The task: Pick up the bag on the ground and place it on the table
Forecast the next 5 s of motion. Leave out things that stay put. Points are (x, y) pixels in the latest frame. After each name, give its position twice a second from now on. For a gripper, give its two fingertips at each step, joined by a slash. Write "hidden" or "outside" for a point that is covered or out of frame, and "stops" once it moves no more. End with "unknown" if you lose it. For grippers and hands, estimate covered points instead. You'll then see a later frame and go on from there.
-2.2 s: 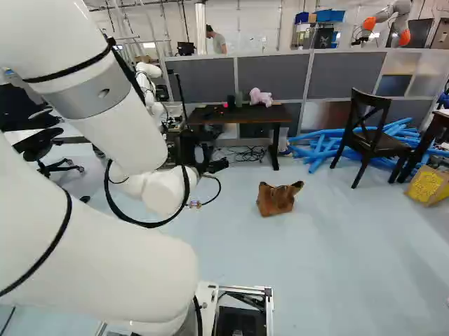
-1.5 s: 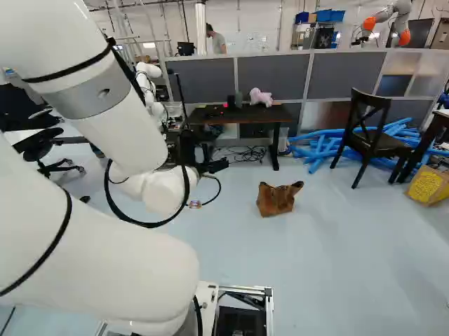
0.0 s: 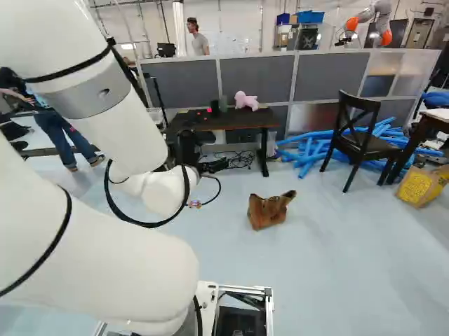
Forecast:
brown paper bag: (269, 210) (256, 214) (243, 220) (232, 226) (226, 235) (224, 243) stops
black gripper with orange tips: (184, 161)/(229, 163) (184, 161)/(229, 163) (184, 161)/(229, 163) (184, 161)/(229, 163) (184, 161)/(229, 163) (185, 161)/(229, 163) (188, 159)/(229, 161) (192, 161)/(230, 163) (195, 166)/(231, 169) (196, 172)/(231, 176) (199, 178)/(232, 182)

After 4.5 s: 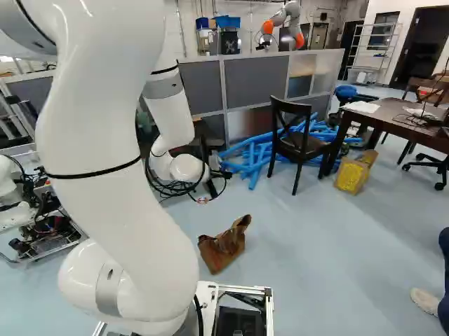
black gripper with orange tips: (196, 172)/(231, 176) (199, 178)/(232, 182) (201, 186)/(232, 191) (203, 196)/(232, 200) (205, 204)/(232, 209) (207, 211)/(233, 216) (209, 214)/(235, 220) (211, 217)/(236, 223) (213, 222)/(235, 229) (214, 228)/(234, 237) (214, 234)/(233, 243)

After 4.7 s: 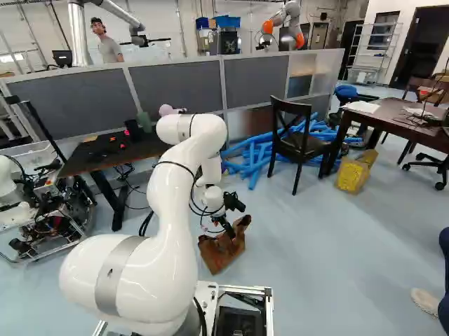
brown paper bag: (223, 246) (223, 246) (223, 246) (224, 248) (225, 251) (226, 249) (225, 246) (224, 243) (223, 239) (220, 236) (217, 237)
black gripper with orange tips: (214, 231)/(234, 240) (214, 236)/(233, 245) (216, 241)/(233, 248) (218, 244)/(229, 249) (221, 247)/(224, 249) (220, 244)/(224, 246) (220, 240)/(224, 242) (220, 236)/(223, 237) (218, 231)/(222, 233) (216, 229)/(219, 230) (213, 229)/(216, 230)

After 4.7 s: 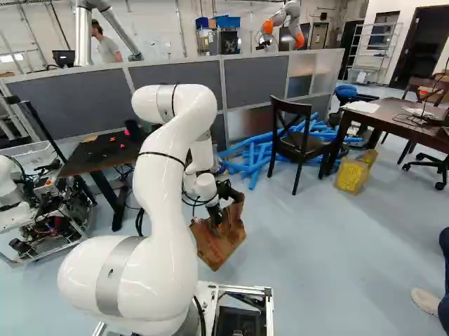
brown paper bag: (219, 235) (216, 237) (213, 238) (212, 238) (210, 237) (210, 235) (210, 231) (210, 226) (214, 218) (220, 211) (227, 203)
black gripper with orange tips: (215, 228)/(218, 230) (211, 229)/(215, 230) (209, 229)/(212, 230) (207, 227)/(211, 229) (206, 225)/(210, 227) (206, 222)/(210, 224) (207, 218)/(211, 220) (209, 213)/(213, 214) (214, 205)/(218, 206) (220, 197)/(223, 198) (227, 188)/(231, 189)

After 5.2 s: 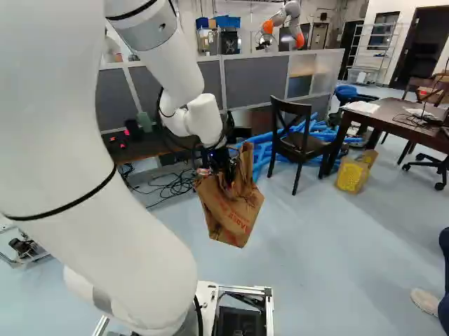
brown paper bag: (231, 200) (239, 190) (240, 178) (235, 168) (231, 159) (227, 153) (223, 147) (221, 143) stops
black gripper with orange tips: (230, 184)/(234, 186) (237, 174)/(241, 175) (238, 163)/(241, 164) (234, 153)/(237, 154) (231, 143)/(235, 144) (228, 136)/(232, 137) (224, 130)/(228, 130) (222, 126)/(225, 127) stops

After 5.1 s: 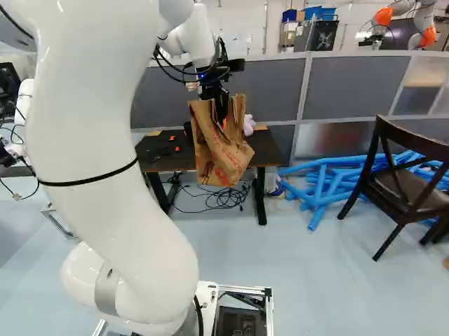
brown paper bag: (220, 142) (220, 142) (220, 142) (221, 142) (222, 141) (225, 139) (228, 135) (229, 137) (231, 139) (232, 140) (233, 144)
black gripper with orange tips: (222, 125)/(225, 126) (222, 125)/(225, 126) (222, 125)/(225, 126) (222, 125)/(226, 126) (223, 125)/(227, 125) (226, 123)/(229, 123) (228, 120)/(232, 120) (229, 123)/(233, 124) (230, 126)/(234, 127) (232, 129)/(235, 130) (232, 133)/(236, 134)

